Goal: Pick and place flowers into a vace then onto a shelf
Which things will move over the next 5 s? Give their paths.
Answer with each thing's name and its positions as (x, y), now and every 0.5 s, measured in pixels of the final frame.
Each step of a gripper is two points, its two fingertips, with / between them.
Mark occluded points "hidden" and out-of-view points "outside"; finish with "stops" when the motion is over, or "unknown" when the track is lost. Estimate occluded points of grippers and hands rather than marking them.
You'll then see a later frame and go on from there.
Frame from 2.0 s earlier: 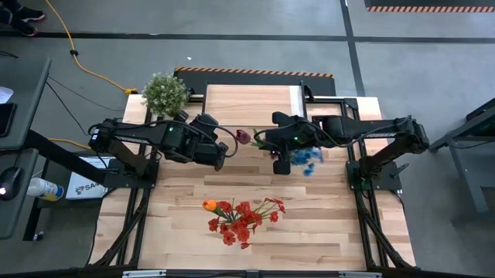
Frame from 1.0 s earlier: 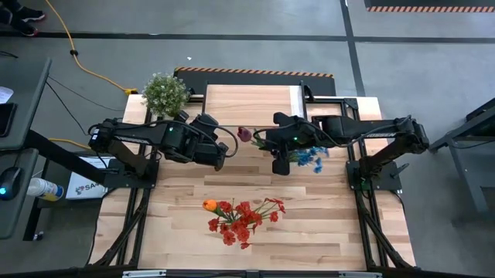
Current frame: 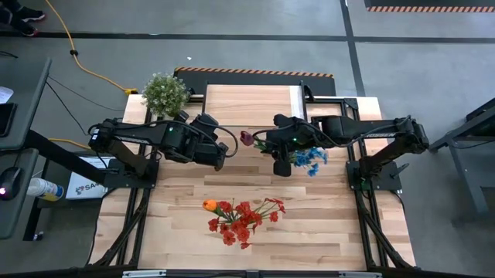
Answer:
robot's left gripper: (208, 123)/(214, 128) (208, 123)/(214, 128) (208, 123)/(214, 128) (208, 123)/(214, 128) (208, 123)/(214, 128) (208, 124)/(214, 129) (210, 126)/(216, 131) (209, 151)/(214, 158) (191, 197)/(195, 205) (185, 216)/(190, 222) (194, 230)/(199, 235)
robot's right gripper: (261, 151)/(261, 148) (262, 153)/(262, 147) (263, 155)/(263, 146) (265, 154)/(265, 144) (271, 151)/(271, 140) (286, 140)/(285, 129) (321, 129)/(319, 117) (338, 135)/(334, 124) (338, 139)/(334, 127) (340, 142)/(334, 131) (341, 143)/(335, 132)

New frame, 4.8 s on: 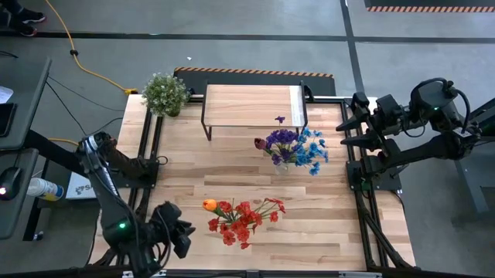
robot's left gripper: (190, 225)/(195, 230) (198, 233)/(202, 238) (201, 227)/(206, 231) (199, 223)/(209, 235) (212, 224)/(220, 240) (219, 216)/(228, 232) (226, 218)/(234, 235) (232, 214)/(241, 232) (236, 212)/(245, 228) stops

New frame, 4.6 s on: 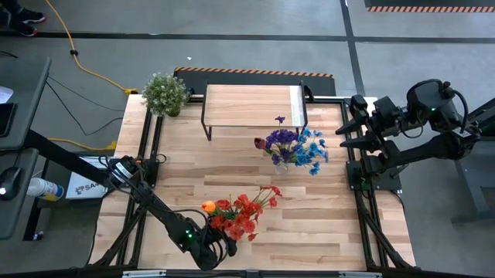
glass vase with red and orange flowers: (238, 214) (239, 212) (239, 210) (236, 206) (225, 199) (214, 192) (207, 162) (206, 95) (216, 41) (219, 20) (220, 27)
robot's left gripper: (237, 213)/(247, 229) (237, 212)/(247, 228) (237, 209)/(247, 225) (241, 210)/(247, 218) (242, 210)/(248, 219) (235, 209)/(241, 220) (223, 180)/(232, 192) (228, 112)/(240, 122) (233, 65)/(245, 72) (224, 43)/(234, 49) (231, 44)/(240, 51)
robot's right gripper: (339, 145)/(334, 135) (340, 145)/(334, 135) (339, 145)/(334, 135) (339, 145)/(334, 135) (338, 146)/(333, 137) (343, 144)/(337, 135) (349, 143)/(343, 133) stops

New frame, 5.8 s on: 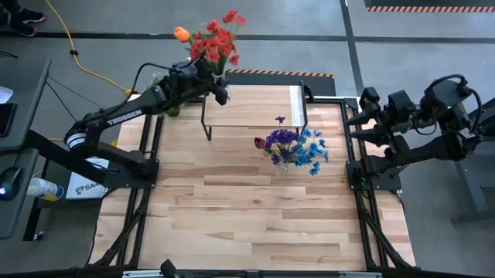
glass vase with red and orange flowers: (215, 54) (216, 62) (217, 68) (217, 69) stops
robot's left gripper: (223, 72)/(230, 78) (224, 80)/(231, 86) (223, 84)/(230, 90) (222, 85)/(229, 92) (222, 86)/(229, 92) (222, 86)/(231, 94) (221, 88)/(232, 98) (222, 91)/(233, 103) (215, 93)/(226, 105) (203, 95)/(214, 108) (194, 104)/(196, 119)

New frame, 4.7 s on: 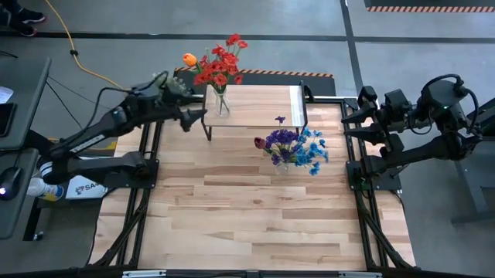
robot's left gripper: (199, 97)/(208, 110) (190, 110)/(187, 127) (190, 127)/(176, 148) (212, 144)/(201, 166) (213, 160)/(200, 183) (212, 162)/(208, 184) stops
robot's right gripper: (342, 133)/(338, 123) (345, 135)/(340, 125) (364, 122)/(361, 112) (390, 110)/(387, 100) (389, 117)/(388, 107) (379, 126)/(379, 119) (367, 137)/(368, 130) (341, 153)/(342, 147) (328, 165)/(329, 160) (311, 170)/(311, 166) (308, 167)/(308, 162)

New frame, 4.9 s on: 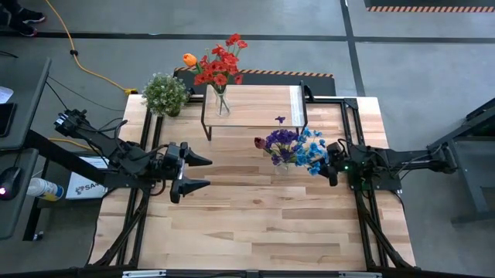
robot's right gripper: (308, 169)/(308, 164) (307, 167)/(308, 161) (304, 167)/(305, 160) (299, 167)/(301, 157) (295, 166)/(297, 157) (291, 164)/(293, 155) (288, 164)/(290, 155) (288, 166)/(290, 157) (288, 172)/(289, 163) stops

